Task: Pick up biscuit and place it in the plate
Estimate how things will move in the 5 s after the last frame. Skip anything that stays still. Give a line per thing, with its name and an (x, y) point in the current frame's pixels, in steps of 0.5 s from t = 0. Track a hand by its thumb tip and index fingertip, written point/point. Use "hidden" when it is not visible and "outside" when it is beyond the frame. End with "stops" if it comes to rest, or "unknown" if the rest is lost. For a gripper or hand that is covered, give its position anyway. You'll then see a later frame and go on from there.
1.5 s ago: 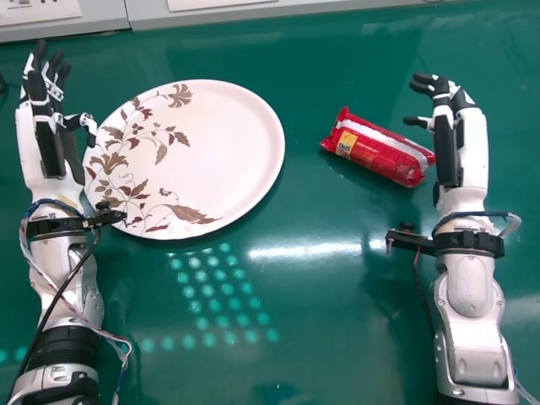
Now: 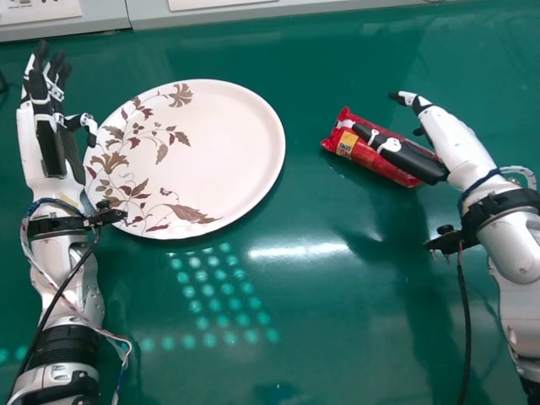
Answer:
red biscuit packet: (379, 149) (379, 149) (379, 149) (379, 149) (384, 145) (385, 139) (386, 133) (375, 110) (313, 66) (237, 57) (219, 96)
right robot hand: (353, 127)/(389, 95) (343, 149)/(377, 115) (345, 156)/(379, 118) (343, 164)/(376, 125) (351, 170)/(387, 127) (357, 156)/(391, 119) (361, 138)/(392, 108) (352, 107)/(383, 82) (289, 65)/(322, 34) (213, 60)/(243, 27) (196, 100)/(218, 70)

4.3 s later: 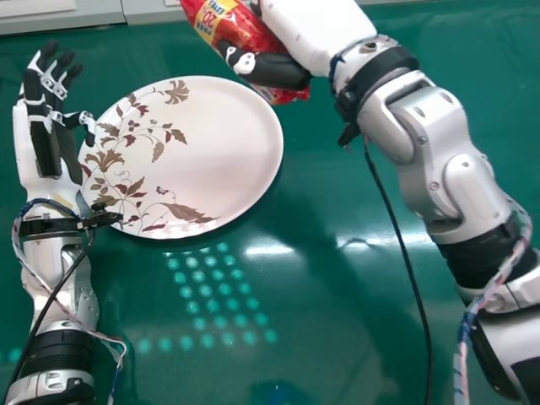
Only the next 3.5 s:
red biscuit packet: (244, 41) (226, 80) (211, 110) (204, 115) (197, 127) (199, 127) (196, 127) (192, 127)
left robot hand: (30, 70)/(52, 40) (30, 67)/(51, 37) (29, 64)/(49, 34) (30, 64)/(48, 33) (32, 64)/(47, 32) (31, 62)/(38, 31) (29, 63)/(37, 34) (28, 64)/(36, 38)
right robot hand: (219, 44)/(252, 9) (202, 84)/(228, 52) (188, 115)/(208, 85) (185, 110)/(205, 63) (205, 84)/(230, 22) (272, 49)/(296, 11) (361, 58)/(359, 37) (450, 68)/(423, 64)

